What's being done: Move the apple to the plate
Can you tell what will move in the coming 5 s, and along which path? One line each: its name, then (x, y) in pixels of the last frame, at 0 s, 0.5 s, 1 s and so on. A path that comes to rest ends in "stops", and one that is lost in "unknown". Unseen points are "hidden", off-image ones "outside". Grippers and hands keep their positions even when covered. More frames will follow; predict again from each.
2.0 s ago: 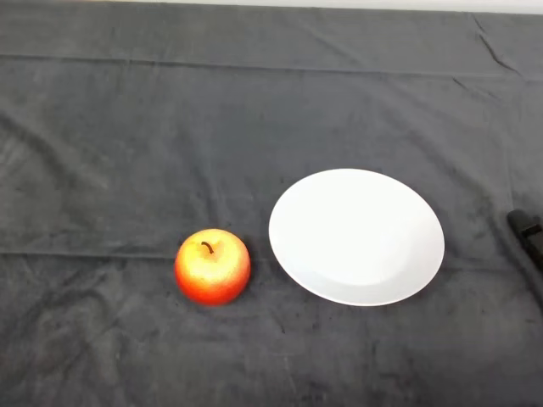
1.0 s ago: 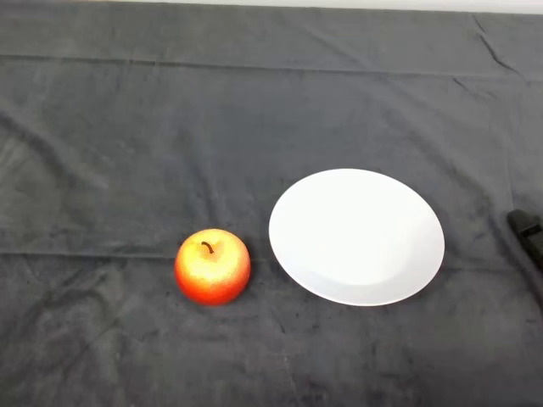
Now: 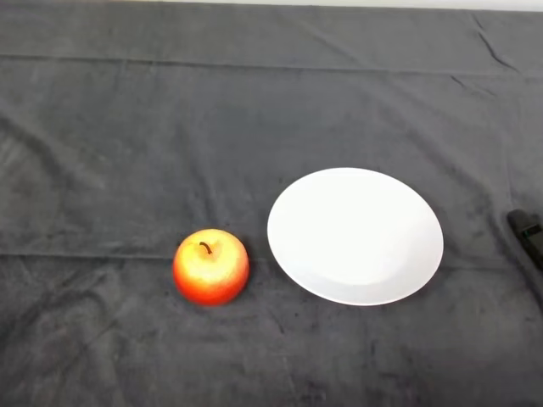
red and yellow apple: (213, 266) (213, 266) (213, 266) (213, 266) (213, 266) (213, 266) (213, 266) (232, 276) (243, 254) (260, 244) (313, 226)
robot's left hand: outside outside (9, 234) (92, 239) (151, 254) (175, 269) (198, 270) (239, 291) (249, 268) (265, 259) (316, 241)

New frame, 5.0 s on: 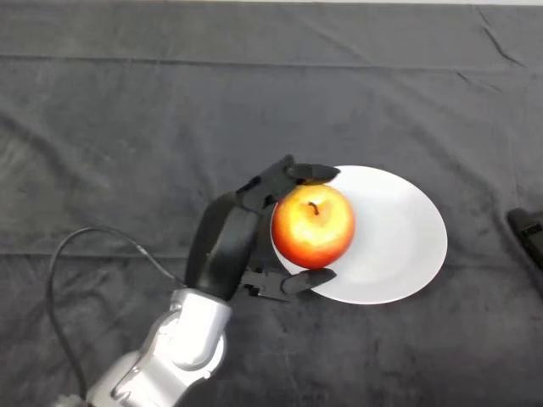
red and yellow apple: (313, 226) (356, 247) (368, 265) (377, 267) (378, 238) (389, 214) (405, 202) (411, 200) stops
robot's left hand: (316, 241) (355, 262) (368, 281) (376, 267) (360, 257) (337, 247) (278, 198) (143, 174) (1, 179) outside outside

